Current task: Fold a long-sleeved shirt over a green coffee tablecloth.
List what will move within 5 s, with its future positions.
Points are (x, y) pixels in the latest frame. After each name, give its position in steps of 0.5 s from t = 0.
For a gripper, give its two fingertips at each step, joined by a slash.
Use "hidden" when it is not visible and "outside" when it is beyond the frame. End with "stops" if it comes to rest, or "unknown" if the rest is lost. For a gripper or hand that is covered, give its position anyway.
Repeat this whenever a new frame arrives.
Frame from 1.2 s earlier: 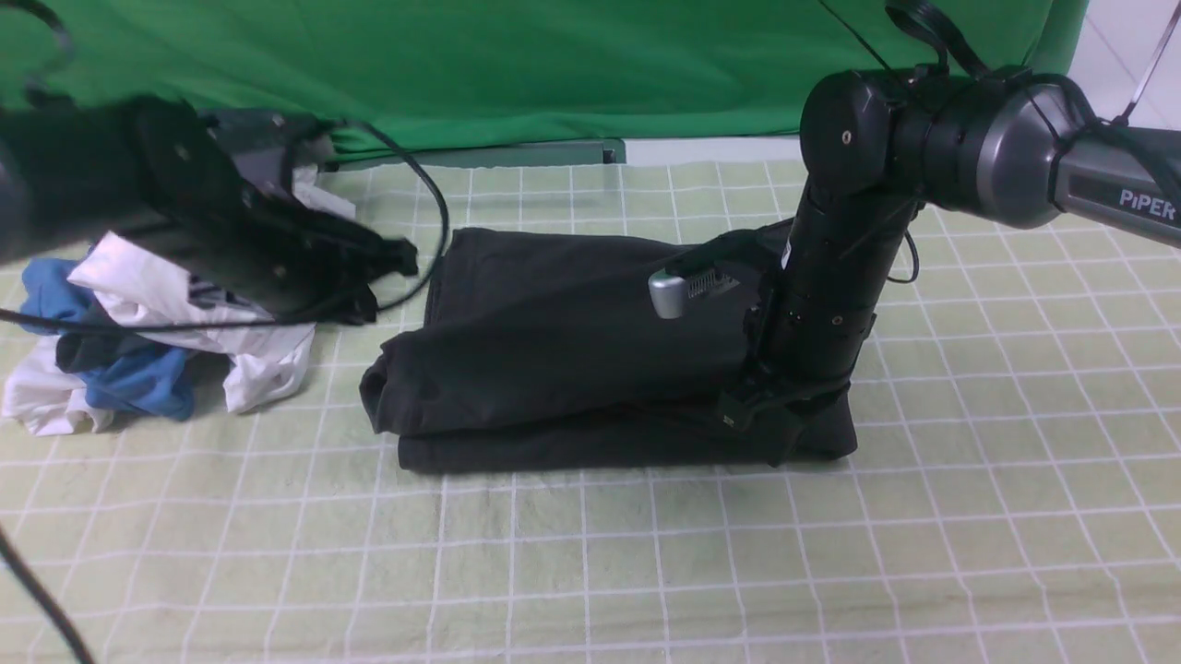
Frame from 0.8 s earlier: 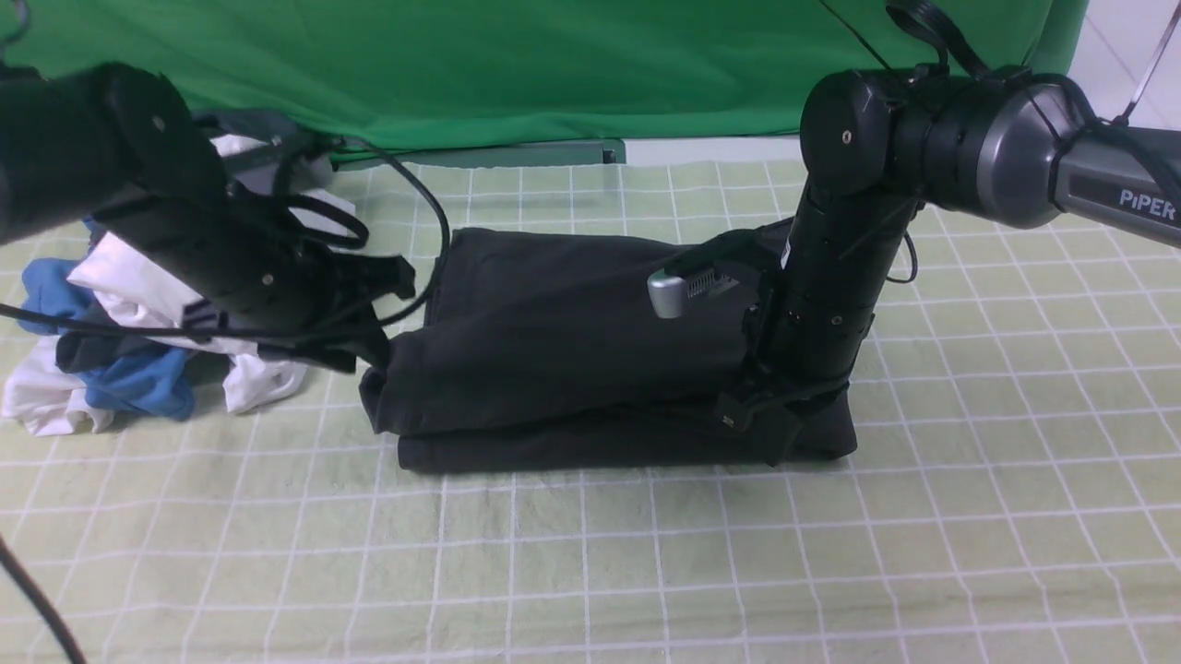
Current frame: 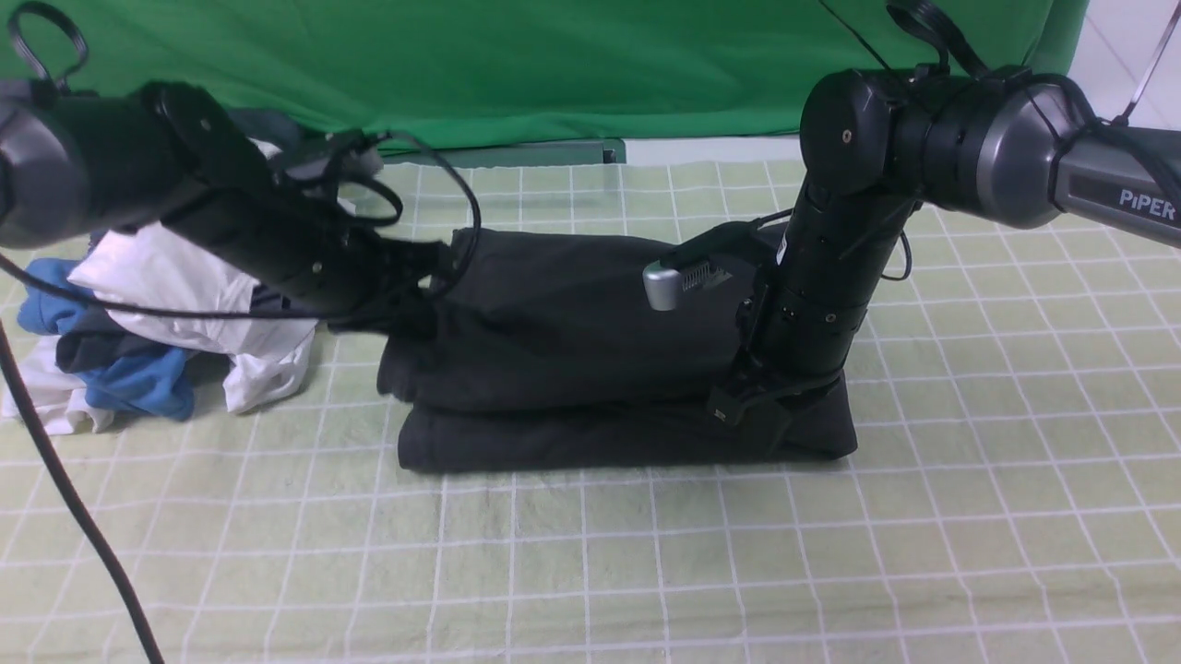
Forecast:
robot's left gripper: (423, 327)/(426, 326) (417, 268)/(420, 267) (364, 276)/(398, 272) (499, 260)/(502, 260) (511, 395)/(511, 395) (452, 273)/(452, 274) (210, 298)/(212, 298) (134, 468)/(136, 468) (123, 455)/(126, 456) (112, 452)/(114, 453) (20, 432)/(23, 433)
robot's right gripper: (748, 443)/(748, 442) (747, 442)/(748, 442) (753, 446)/(754, 446) (699, 316)/(699, 316) (746, 424)/(747, 424) (816, 248)/(817, 248) outside outside outside outside outside

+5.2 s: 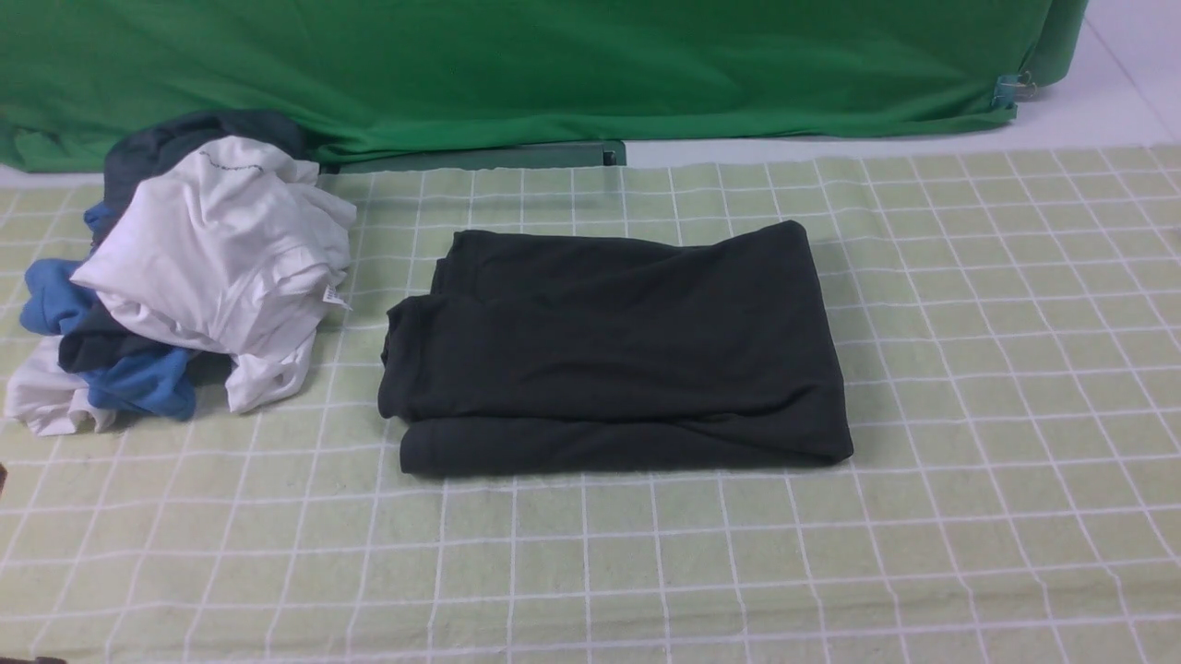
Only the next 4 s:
robot's left gripper: outside (43, 555)/(47, 555) stops

